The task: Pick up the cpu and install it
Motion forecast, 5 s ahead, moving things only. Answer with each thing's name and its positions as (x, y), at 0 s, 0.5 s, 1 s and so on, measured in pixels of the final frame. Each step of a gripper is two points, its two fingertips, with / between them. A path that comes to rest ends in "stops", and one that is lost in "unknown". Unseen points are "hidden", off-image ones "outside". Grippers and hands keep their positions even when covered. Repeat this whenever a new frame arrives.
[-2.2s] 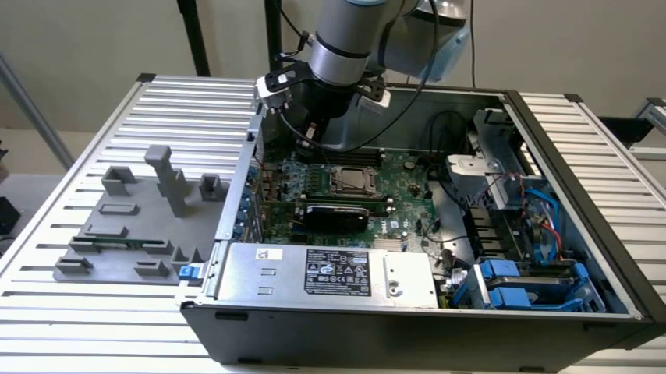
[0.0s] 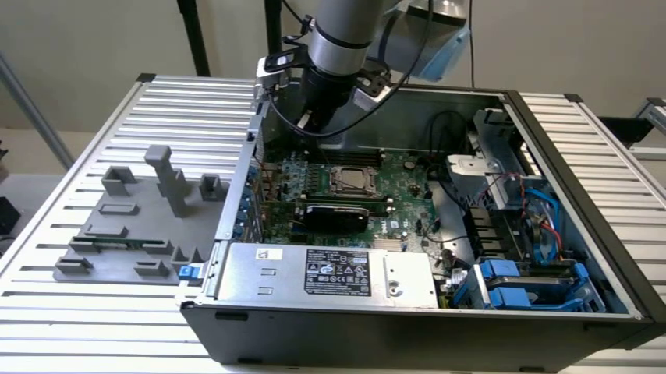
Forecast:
gripper: (307, 149)/(307, 148) (308, 147)/(308, 147) (309, 146)/(310, 145) (309, 144)/(309, 144) (309, 143)/(309, 142) (309, 140)/(310, 140) (310, 140)/(310, 139) (312, 139)/(312, 139) (314, 140)/(314, 140) (317, 140)/(317, 140) (323, 139)/(323, 139)

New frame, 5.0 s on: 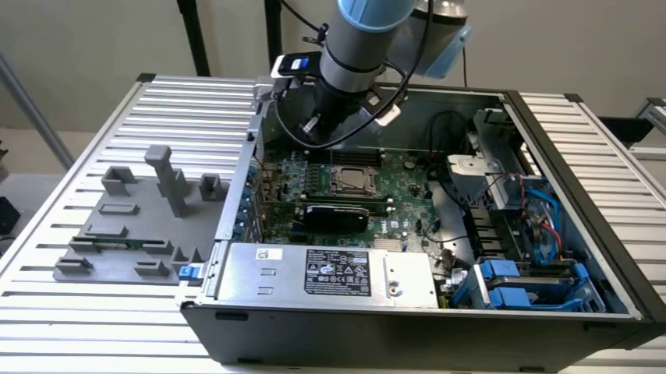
metal CPU socket lever: (332, 157) (336, 158) (339, 158) (340, 159) (341, 160) stops
gripper: (323, 139)/(323, 139) (334, 140)/(334, 140) (335, 142)/(335, 142) (335, 146)/(335, 146) (335, 150)/(335, 150) (335, 153)/(335, 153) (336, 156)/(337, 155) stops

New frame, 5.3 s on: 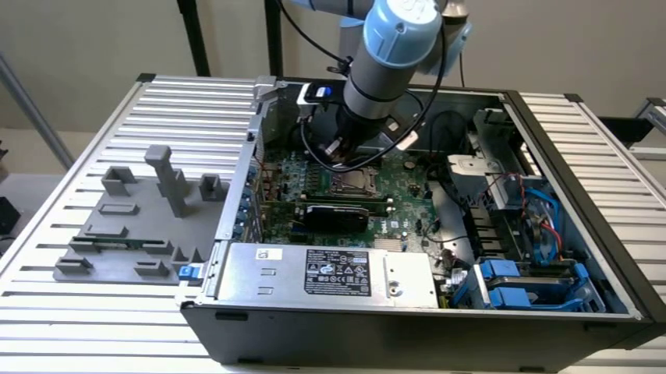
gripper: (342, 160)/(342, 160) (346, 160)/(347, 160) (349, 160)/(349, 160) (349, 159)/(350, 159) (349, 159)/(350, 159) (350, 160)/(350, 160) (352, 161)/(352, 160) stops

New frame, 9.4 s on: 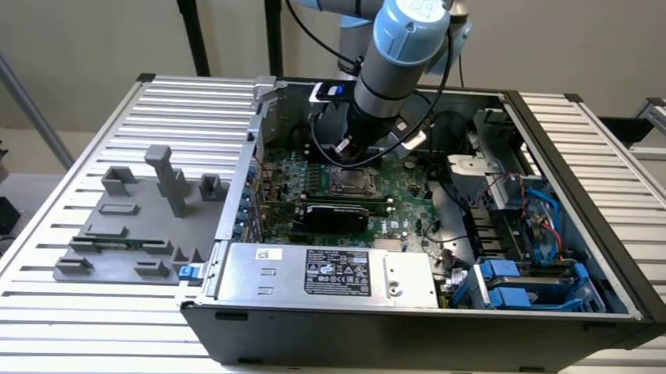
gripper: (352, 160)/(352, 160) (352, 159)/(352, 159) (348, 157)/(348, 157) (341, 154)/(341, 154) (338, 153)/(338, 153) (338, 154)/(338, 154) (339, 155)/(339, 155) (340, 156)/(340, 155) (341, 157)/(341, 157) (344, 158)/(344, 158) (347, 159)/(347, 159)

